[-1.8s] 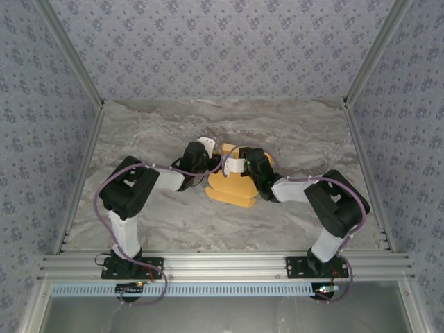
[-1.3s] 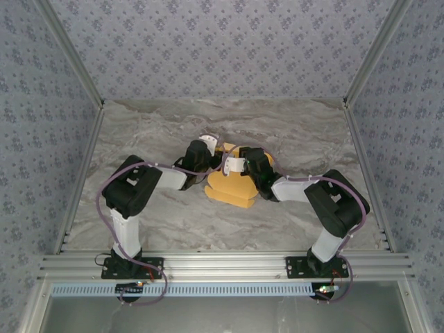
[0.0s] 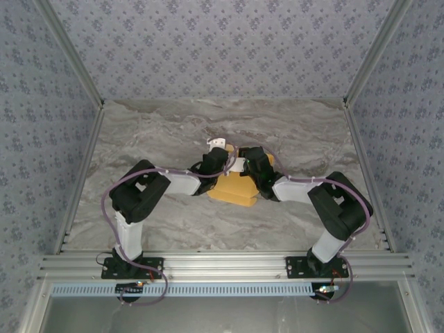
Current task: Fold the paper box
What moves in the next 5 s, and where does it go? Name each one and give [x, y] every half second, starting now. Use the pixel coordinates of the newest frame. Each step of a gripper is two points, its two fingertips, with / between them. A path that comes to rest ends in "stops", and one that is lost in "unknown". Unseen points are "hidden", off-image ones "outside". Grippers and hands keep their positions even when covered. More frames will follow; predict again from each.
yellow paper box: [237, 176] [235, 177] [234, 178] [234, 178] [234, 178] [234, 178] [233, 179] [229, 176] [225, 173] stops
robot's left gripper: [221, 151]/[222, 152] [216, 151]/[224, 152] [211, 156]/[223, 158] [211, 158]/[223, 161] [218, 156]/[223, 157] [219, 156]/[222, 157] [218, 157]/[219, 158] [215, 157]/[216, 157] [207, 155]/[208, 156] stops
robot's right gripper: [240, 151]/[240, 151] [240, 152]/[240, 151] [239, 152]/[239, 152] [240, 152]/[240, 152] [240, 152]/[240, 152] [240, 152]/[240, 152] [238, 153]/[238, 153] [239, 155]/[240, 151] [244, 155]/[252, 143] [236, 144]/[252, 139] [234, 150]/[249, 148]

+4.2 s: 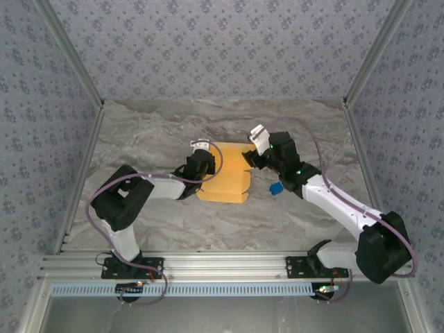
robot's right gripper: [246, 150]/[260, 139] [234, 146]/[249, 143] [233, 147]/[246, 148] [234, 147]/[243, 150] [235, 145]/[246, 149] [235, 170]/[251, 169] [236, 167]/[252, 168] [236, 160]/[250, 161] [233, 161]/[242, 161] [229, 165]/[237, 164] [237, 165]/[249, 161]

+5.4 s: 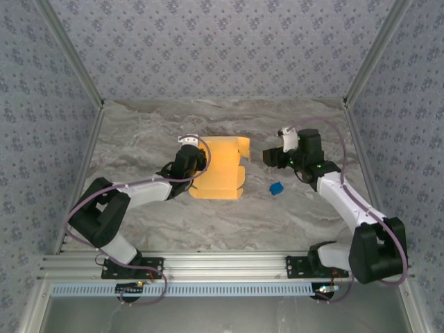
robot's right gripper: [263, 153]/[275, 150] [249, 156]/[256, 152] [241, 156]/[245, 152] [235, 153]/[241, 148] [236, 150]/[245, 144] [234, 148]/[242, 144] [239, 148]/[244, 145] [242, 147]/[243, 146] [240, 150]/[247, 148] [231, 157]/[245, 152] [233, 163]/[250, 155]

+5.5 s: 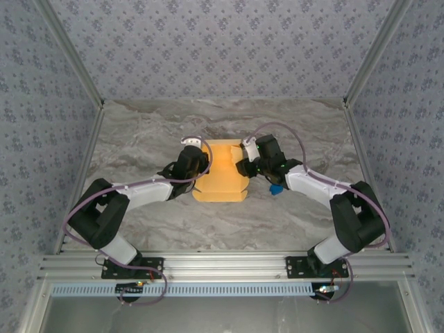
yellow paper box: [220, 171] [221, 169] [221, 166] [222, 168] [222, 170] [220, 172] [214, 177] [207, 187] [209, 184] [217, 182] [227, 180]
robot's left gripper: [202, 154]/[203, 154] [201, 154]/[202, 154] [202, 152]/[202, 152] [204, 154]/[205, 154] [204, 154]/[205, 154] [204, 155]/[204, 155] [196, 158]/[197, 158] [196, 177]/[197, 178] [195, 178]/[198, 180] [200, 173]/[203, 175] [219, 167]/[221, 171]
robot's right gripper: [238, 165]/[244, 161] [237, 160]/[243, 157] [242, 153]/[244, 153] [246, 153]/[248, 153] [244, 155]/[249, 154] [232, 160]/[249, 156] [247, 147]/[266, 145] [244, 161]/[261, 158] [249, 168]/[267, 165] [254, 169]/[271, 167] [265, 170]/[284, 170]

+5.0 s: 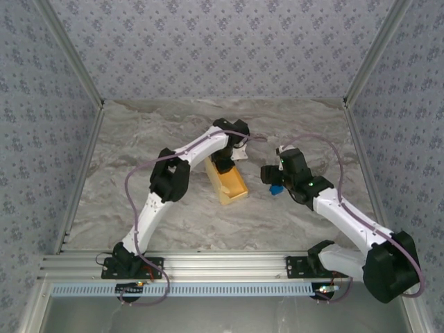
yellow paper box: [227, 180] [228, 178] [228, 178] [228, 177] [228, 174] [228, 170] stops
robot's left gripper: [219, 167]/[221, 171] [222, 163]/[227, 172] [221, 164]/[224, 170] [223, 165]/[224, 167] [222, 163]/[223, 164] [228, 159]/[228, 160] [234, 159]/[233, 160] [242, 158]/[239, 164] [244, 159]/[240, 170] [248, 154]/[245, 167] [222, 128]/[230, 141]
robot's right gripper: [265, 170]/[283, 169] [267, 175]/[285, 175] [263, 177]/[281, 176] [262, 179]/[280, 178] [262, 181]/[280, 180] [265, 184]/[283, 183] [276, 179]/[294, 180] [279, 180]/[298, 182] [279, 180]/[298, 181] [282, 179]/[300, 181] [255, 160]/[267, 159]

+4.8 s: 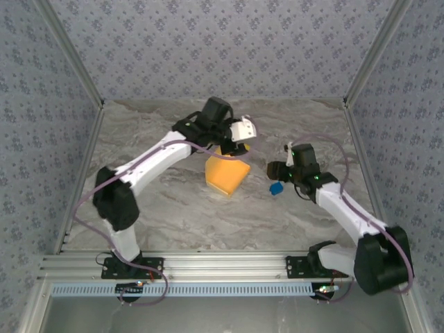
yellow paper box: [226, 169] [226, 169] [226, 169] [226, 169] [225, 161] [222, 159] [222, 159] [226, 158] [226, 159] [225, 161] [225, 162]
robot's left gripper: [245, 133]/[248, 147] [187, 142]/[199, 146] [178, 150]/[191, 151] [178, 152]/[191, 153] [178, 153]/[191, 155] [179, 154]/[191, 155] [178, 157]/[191, 158] [179, 159]/[191, 160] [179, 163]/[192, 164] stops
robot's right gripper: [271, 168]/[286, 169] [242, 156]/[249, 154] [237, 156]/[241, 155] [238, 160]/[241, 160] [239, 160]/[241, 160] [239, 161]/[240, 160] [244, 160]/[246, 159] [247, 165]/[251, 163] [244, 167]/[256, 164] [238, 175]/[250, 172] [232, 182]/[246, 179]

